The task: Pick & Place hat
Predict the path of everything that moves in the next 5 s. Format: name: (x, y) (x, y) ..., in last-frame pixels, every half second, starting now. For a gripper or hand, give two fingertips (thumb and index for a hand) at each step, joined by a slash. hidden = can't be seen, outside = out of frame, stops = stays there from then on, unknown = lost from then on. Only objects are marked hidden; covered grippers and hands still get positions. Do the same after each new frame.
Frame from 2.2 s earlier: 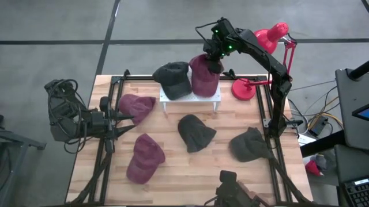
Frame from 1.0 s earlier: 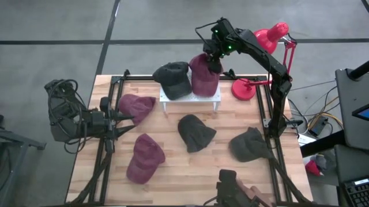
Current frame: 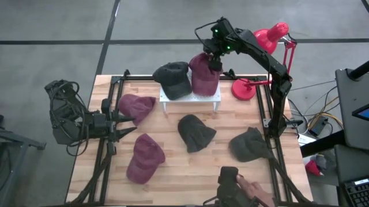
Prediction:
hand on the right: (233, 186)/(238, 175) outside outside outside outside (233, 204)/(243, 198) (225, 204)/(235, 197) (222, 204)/(231, 197) outside outside outside
robot's left gripper: (136, 119)/(137, 127) (136, 119)/(137, 127) (136, 119)/(138, 127) (136, 119)/(138, 127) (136, 119)/(138, 127) (136, 119)/(138, 127) (136, 119)/(138, 127) (136, 119)/(138, 127) (136, 119)/(138, 127) (137, 129)/(136, 138) (144, 139)/(144, 147)
robot's right gripper: (206, 59)/(207, 51) (206, 57)/(207, 46) (204, 52)/(206, 41) (202, 42)/(210, 36) (219, 26)/(231, 26) (222, 32)/(233, 28) (220, 35)/(229, 32) (217, 39)/(225, 34) (223, 31)/(234, 30) (185, 78)/(191, 66) (180, 100)/(186, 85)

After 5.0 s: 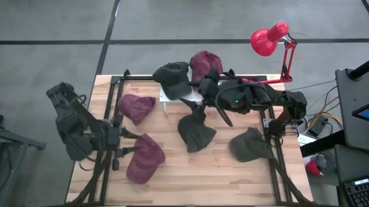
dark gray cap: (195, 133) (195, 133) (195, 133) (195, 133) (195, 133) (195, 133) (195, 133) (195, 133) (193, 133) (192, 133) (187, 139)
robot's left gripper: (144, 139)/(144, 147) (148, 162)/(146, 170) (134, 167)/(134, 174) (141, 162)/(142, 169) (144, 160)/(145, 167) (144, 157)/(145, 164) (142, 152)/(144, 160) (141, 149)/(142, 157) stops
robot's right gripper: (180, 100)/(186, 85) (183, 151)/(180, 135) (191, 178)/(188, 164) (198, 173)/(203, 163) (205, 155)/(210, 154) (203, 152)/(208, 151) (202, 146)/(208, 146) (206, 143)/(213, 143) (198, 142)/(205, 141) (198, 142)/(203, 142) (191, 147)/(191, 147)

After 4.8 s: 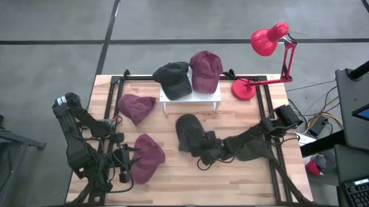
dark gray cap: (191, 134) (182, 145) (184, 152) (182, 146) (179, 140) (180, 135) (199, 136) (213, 164) (213, 173) (213, 182) (213, 188)
robot's left gripper: (141, 149)/(142, 157) (142, 148)/(144, 155) (143, 147)/(144, 154) (144, 147)/(146, 154) (144, 148)/(146, 155) (146, 148)/(148, 156) (148, 150)/(150, 158) (167, 168)/(166, 176) (178, 171)/(175, 178) (191, 174)/(187, 179) (191, 175)/(187, 179)
robot's right gripper: (196, 144)/(196, 144) (184, 149)/(184, 149) (183, 150)/(183, 150) (183, 144)/(183, 144) (183, 139)/(183, 139) (185, 135)/(185, 135) (204, 144)/(204, 144) (218, 168)/(218, 168) outside outside/(232, 206) (222, 187)/(222, 187)

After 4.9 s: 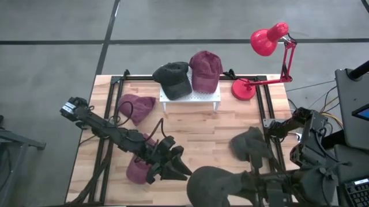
dark gray cap: (213, 189) (213, 186) (214, 181) (215, 174) (214, 168) (210, 162) (210, 147) (195, 126) (171, 74) (146, 47) (143, 51)
robot's left gripper: (191, 175)/(187, 179) (191, 174)/(187, 179) (195, 165)/(192, 169) (199, 156)/(196, 160) (199, 155)/(196, 159) (198, 153)/(195, 157) (197, 150)/(196, 151) (176, 134)/(176, 135) (155, 86)/(155, 86) (134, 65)/(134, 65) (135, 73)/(135, 73)
robot's right gripper: (224, 192)/(224, 192) (223, 184)/(223, 183) (220, 174)/(220, 174) (223, 170)/(223, 170) (218, 156)/(218, 156) (217, 154)/(217, 154) (218, 161)/(218, 155) (231, 152)/(230, 140) (225, 115)/(228, 106) (196, 90)/(197, 85) (167, 84)/(167, 77)

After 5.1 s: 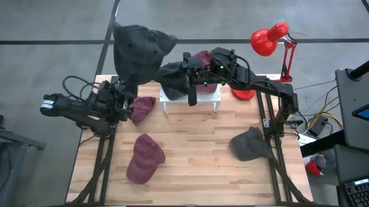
dark gray cap: (142, 52) (143, 52) (153, 60) (161, 60) (165, 63) (187, 64) (191, 96) (194, 123) (194, 124) (192, 123) (189, 121)
robot's left gripper: (137, 73)/(137, 74) (136, 75)/(136, 75) (141, 81)/(141, 82) (151, 82)/(150, 83) (159, 86)/(157, 90) (157, 87)/(157, 99) (156, 97)/(153, 111) (171, 117)/(165, 130) (183, 123)/(178, 136) (181, 117)/(177, 129) (182, 126)/(177, 136)
robot's right gripper: (165, 84)/(164, 77) (163, 83)/(161, 72) (159, 93)/(158, 81) (158, 84)/(158, 78) (162, 85)/(162, 85) (186, 88)/(186, 88) (211, 123)/(211, 123) (210, 137)/(210, 137) (208, 137)/(208, 137) (208, 135)/(208, 135) (205, 131)/(205, 130)

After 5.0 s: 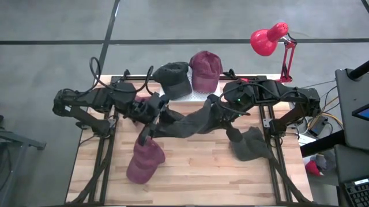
dark gray cap: (189, 121) (189, 120) (186, 117) (179, 109) (173, 93) (173, 84) (175, 81) (175, 79) (174, 80) (173, 79) (173, 76)
robot's left gripper: (182, 126)/(177, 136) (181, 128)/(181, 129) (180, 122)/(180, 123) (175, 109)/(175, 110) (174, 84)/(174, 85) (177, 74)/(177, 74) (179, 71)/(179, 71) (177, 69)/(177, 69) (175, 69)/(175, 69) (177, 65)/(176, 65) (176, 59)/(177, 60)
robot's right gripper: (205, 131)/(205, 130) (204, 131)/(204, 130) (201, 129)/(200, 123) (208, 137)/(205, 130) (212, 133)/(210, 127) (219, 125)/(218, 119) stops

